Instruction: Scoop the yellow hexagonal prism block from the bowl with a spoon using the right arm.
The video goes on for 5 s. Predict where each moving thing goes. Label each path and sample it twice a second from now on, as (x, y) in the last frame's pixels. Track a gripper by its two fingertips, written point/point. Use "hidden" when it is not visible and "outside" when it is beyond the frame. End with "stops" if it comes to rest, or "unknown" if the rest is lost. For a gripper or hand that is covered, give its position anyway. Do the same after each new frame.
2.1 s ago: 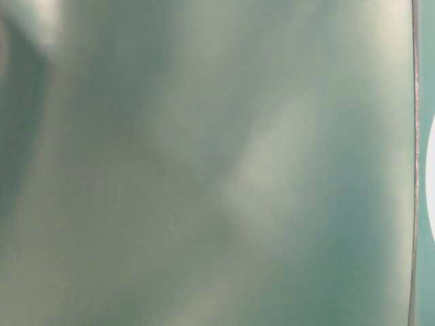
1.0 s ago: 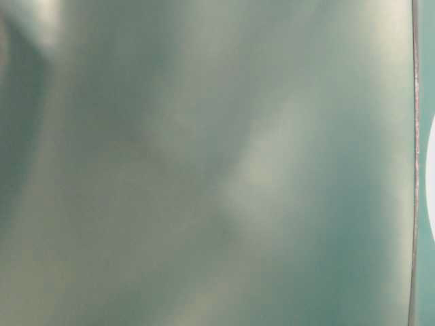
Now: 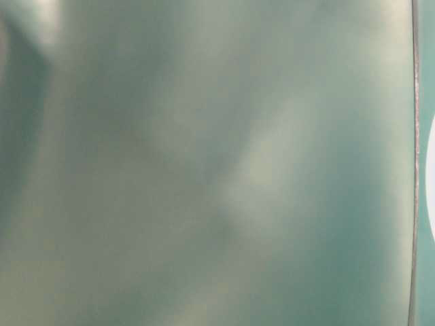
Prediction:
red plastic spoon: hidden hidden hidden hidden hidden hidden hidden hidden (432, 57) (402, 69) (385, 101)

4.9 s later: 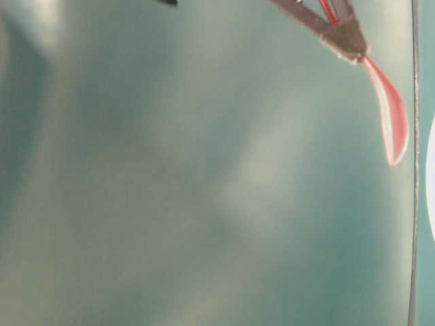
red plastic spoon: (384, 98) (387, 107) (401, 125) (392, 98) (384, 71) hidden hidden hidden hidden hidden hidden
black robot gripper: (357, 62)/(367, 54) (356, 83)/(366, 72) (371, 111)/(382, 98) (403, 106)/(408, 91) (434, 101)/(434, 83) outside outside outside outside outside outside

